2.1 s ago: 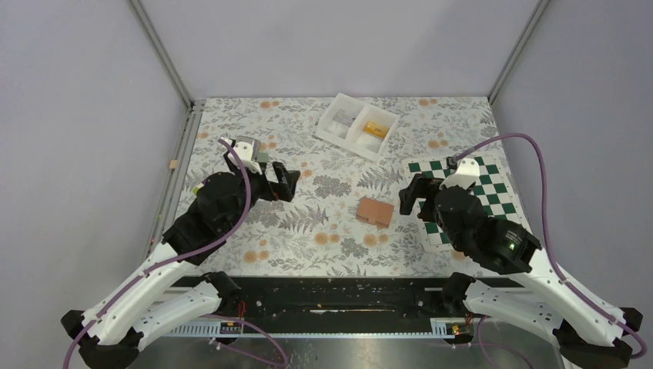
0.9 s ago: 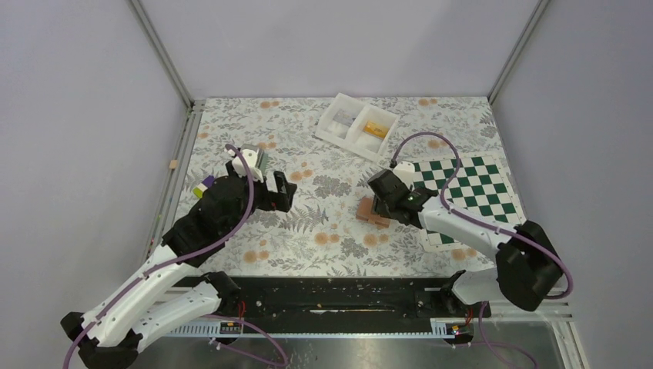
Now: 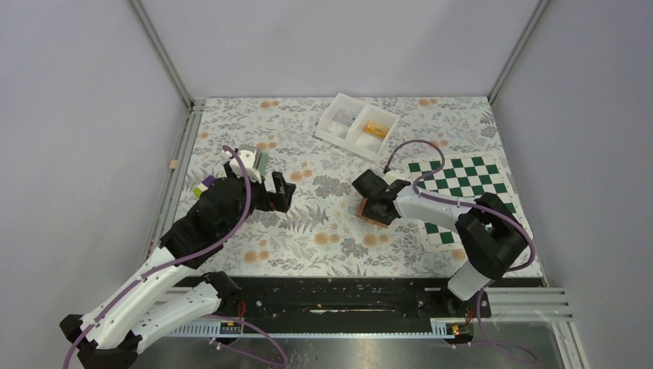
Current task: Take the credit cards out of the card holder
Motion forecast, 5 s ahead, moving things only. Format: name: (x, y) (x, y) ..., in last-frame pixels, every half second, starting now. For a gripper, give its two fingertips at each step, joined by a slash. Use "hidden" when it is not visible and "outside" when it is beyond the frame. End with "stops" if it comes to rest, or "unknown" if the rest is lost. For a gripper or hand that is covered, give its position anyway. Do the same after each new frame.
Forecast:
brown leather card holder: (374, 212) (374, 211) (374, 209) (374, 209) (370, 208) (355, 207) (353, 207) (353, 205) (352, 205) (346, 202) (341, 203)
robot's left gripper: (263, 177)/(294, 184) (269, 183)/(299, 189) (269, 186)/(299, 191) (272, 187)/(301, 193) (280, 197)/(306, 197) (281, 210)/(304, 206) (286, 210)/(306, 204) (290, 206)/(309, 201) (284, 205)/(304, 202) stops
robot's right gripper: (371, 215)/(381, 218) (377, 220)/(377, 220) (373, 215)/(387, 216) (383, 211)/(398, 215) (377, 208)/(394, 209) (349, 195)/(364, 192) (341, 200)/(354, 198) (361, 210)/(376, 221) (357, 200)/(368, 211) (357, 201)/(358, 202) (352, 201)/(352, 201)

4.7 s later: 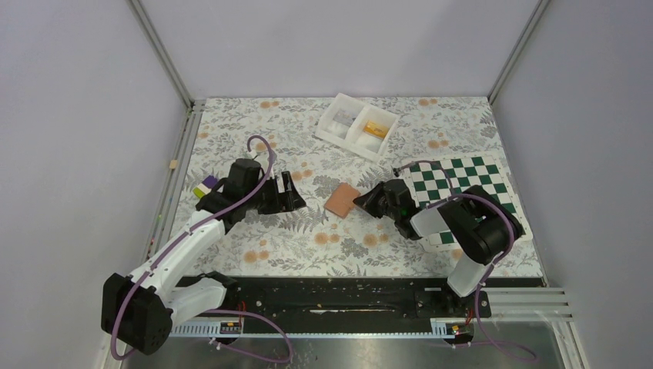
brown leather card holder: (343, 200) (339, 206) (341, 215) (340, 221) (339, 221) (336, 223) (336, 223) (345, 210) (357, 201) (357, 196) (356, 212)
robot's left gripper: (284, 205)/(304, 203) (290, 212)/(310, 207) (298, 207)/(318, 202) (304, 219)/(321, 211) (317, 226)/(332, 220) (322, 223)/(334, 218) (323, 223)/(334, 218) (317, 221)/(332, 216) (323, 198)/(333, 196) (320, 199)/(331, 191) (332, 203)/(337, 187)
robot's right gripper: (356, 200)/(356, 200) (351, 202)/(351, 202) (353, 208)/(353, 208) (348, 216)/(356, 217) (342, 210)/(353, 214) (339, 210)/(346, 213) (338, 212)/(342, 215) (350, 201)/(350, 201) (359, 194)/(359, 194) (366, 193)/(366, 193) (356, 221)/(356, 221)

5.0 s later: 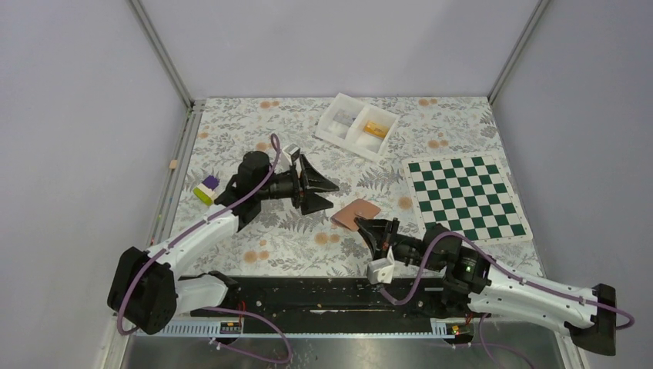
brown leather card holder: (356, 214) (356, 206) (356, 202) (350, 192) (324, 186) (322, 195) (321, 196) (321, 198) (320, 201) stops
robot's left gripper: (333, 204)/(339, 188) (340, 217)/(347, 200) (347, 204)/(347, 203) (341, 191)/(341, 190) (315, 186)/(316, 186) (312, 194)/(313, 194) (313, 198)/(314, 198) (313, 197)/(314, 197) (311, 201)/(313, 200) (310, 201)/(312, 201) (305, 205)/(307, 204)
robot's right gripper: (354, 222)/(354, 222) (353, 214)/(353, 214) (351, 218)/(351, 212) (350, 228)/(365, 198) (350, 202)/(358, 197) (320, 209)/(326, 208) (317, 205)/(324, 205) (320, 202)/(329, 202) (322, 203)/(325, 203) (324, 202)/(324, 202) (330, 206)/(331, 206)

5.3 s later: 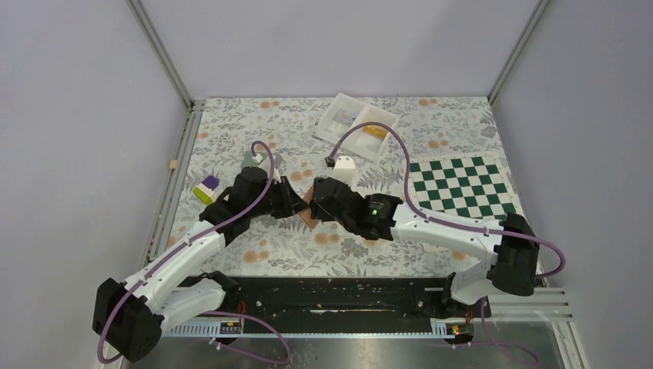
robot's right gripper: (312, 204)/(324, 203) (314, 212)/(327, 211) (316, 209)/(325, 208) (317, 208)/(325, 207) (318, 207)/(318, 207) (333, 206)/(333, 206) (349, 210)/(355, 210) (326, 209)/(342, 207) (324, 209)/(333, 208) (320, 216)/(327, 217) (323, 219)/(328, 219)

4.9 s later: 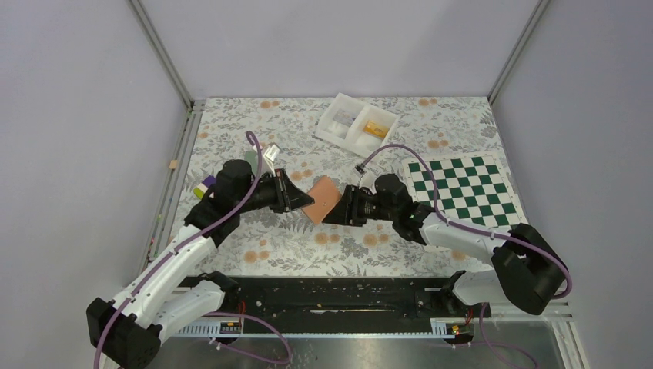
brown leather card holder: (322, 200) (324, 197) (328, 197) (332, 199) (350, 216) (350, 209) (348, 204) (345, 199) (337, 194) (309, 172) (297, 176)
robot's left gripper: (312, 199)/(313, 199) (314, 197)/(315, 197) (316, 196)/(317, 196) (311, 201)/(322, 200) (311, 203)/(323, 203) (321, 199)/(330, 218) (328, 199)/(340, 221) (333, 198)/(347, 220) (336, 203)/(337, 204) (310, 172)/(310, 172) (300, 174)/(301, 173)
robot's right gripper: (323, 220)/(329, 220) (322, 218)/(327, 219) (328, 214)/(328, 214) (338, 211)/(338, 211) (349, 215)/(349, 215) (357, 203)/(357, 203) (347, 197)/(347, 197) (341, 195)/(341, 195) (340, 197)/(350, 194) (345, 196)/(364, 190) (312, 208)/(333, 195)

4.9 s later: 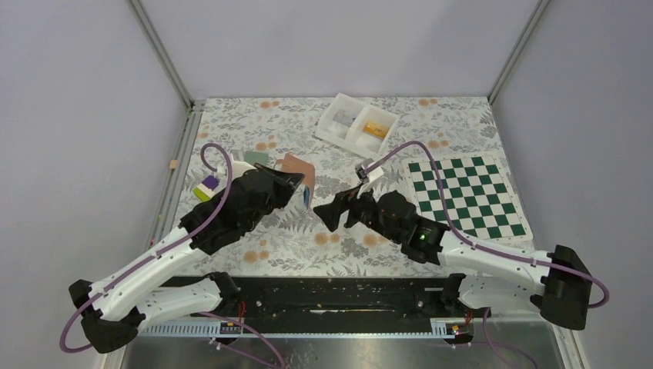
brown leather card holder: (298, 176) (293, 172) (291, 167) (293, 172) (317, 183) (337, 190) (337, 206) (334, 213) (334, 215) (335, 216) (331, 195)
robot's left gripper: (301, 175)/(301, 174) (296, 171)/(296, 171) (292, 175)/(292, 174) (289, 181)/(291, 174) (271, 185)/(294, 183) (279, 192)/(303, 212) (294, 182)/(313, 213) (306, 182)/(319, 215) (309, 190)/(318, 221) (316, 203)/(317, 206) (309, 193)/(309, 193)
robot's right gripper: (315, 207)/(335, 195) (294, 200)/(316, 188) (307, 190)/(311, 189) (309, 195)/(309, 195) (333, 202)/(333, 202) (348, 203)/(348, 203) (349, 214)/(349, 214) (349, 221)/(349, 221) (349, 224)/(349, 224) (348, 226)/(348, 226) (347, 209)/(355, 213)

